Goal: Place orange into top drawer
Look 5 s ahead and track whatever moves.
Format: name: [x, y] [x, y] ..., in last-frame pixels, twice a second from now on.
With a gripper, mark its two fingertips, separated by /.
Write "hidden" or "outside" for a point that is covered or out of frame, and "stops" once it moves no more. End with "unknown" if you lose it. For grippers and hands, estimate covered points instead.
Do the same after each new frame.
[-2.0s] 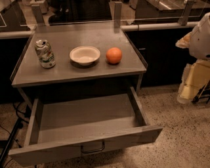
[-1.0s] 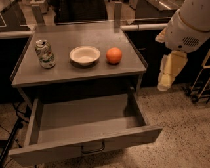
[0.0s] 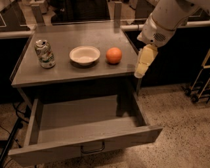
robot gripper with yellow fingers: [138, 76]/[138, 38] [134, 74]/[135, 38] [129, 67]/[130, 35] [119, 61]/[120, 31] [120, 62]/[120, 32] [116, 61]/[117, 34] [115, 61]/[116, 35] [113, 63]/[115, 38] [112, 63]/[113, 39] [111, 63]/[112, 40] [110, 64]/[112, 42]

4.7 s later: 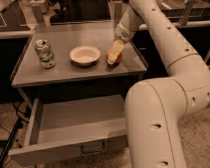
orange: [114, 55] [114, 55] [114, 55] [114, 55] [116, 53] [119, 50] [124, 49] [124, 52] [119, 60] [112, 69] [110, 74]
robot gripper with yellow fingers: [110, 63]/[112, 41] [111, 65]/[112, 43] [111, 65]/[112, 45] [110, 62]/[111, 49] [112, 60]/[112, 49] [115, 56]/[116, 45] [118, 57]/[119, 45] [118, 60]/[119, 48] [112, 68]/[113, 55] [105, 78]/[106, 64] [103, 83]/[104, 69]

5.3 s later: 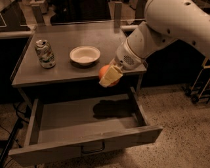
orange: [109, 76] [107, 85] [105, 92] [102, 97] [102, 102] [102, 107] [102, 113] [105, 114] [107, 115] stops
robot gripper with yellow fingers: [103, 85]/[103, 71] [101, 93]/[101, 81] [99, 100]/[99, 87] [96, 105]/[97, 93] [96, 110]/[96, 98] [96, 115]/[97, 103] [96, 119]/[97, 108] [99, 120]/[100, 110] [102, 121]/[102, 111] stops

